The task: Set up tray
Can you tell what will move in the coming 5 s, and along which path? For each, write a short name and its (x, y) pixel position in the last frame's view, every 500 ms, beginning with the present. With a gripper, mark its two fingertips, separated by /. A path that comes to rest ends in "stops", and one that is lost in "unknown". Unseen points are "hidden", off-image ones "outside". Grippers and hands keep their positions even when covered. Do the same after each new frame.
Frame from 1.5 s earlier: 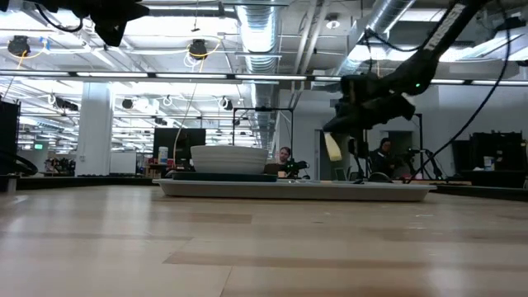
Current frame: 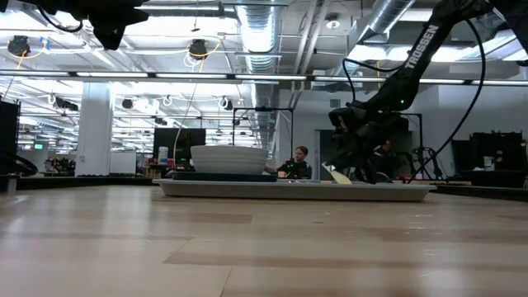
knife with cream handle: (335, 173) (335, 173) (335, 175) (333, 180) (330, 183) stops
robot's left gripper: (148, 16)/(143, 6) (148, 16)/(143, 6) (148, 16)/(143, 6) (148, 16)/(143, 6) (148, 32)/(144, 23) (154, 88)/(153, 82) (149, 104)/(150, 99) (148, 108)/(149, 103) (148, 109)/(148, 104) (146, 109)/(144, 104) (145, 109)/(143, 104)
robot's right gripper: (326, 166)/(328, 170) (326, 164)/(328, 171) (327, 164)/(330, 170) (328, 167)/(332, 173) (334, 160)/(338, 166) (338, 100)/(338, 105) (388, 71)/(384, 77) (389, 72)/(386, 78) (395, 87)/(392, 93) (392, 106)/(390, 110) (392, 107)/(390, 111)

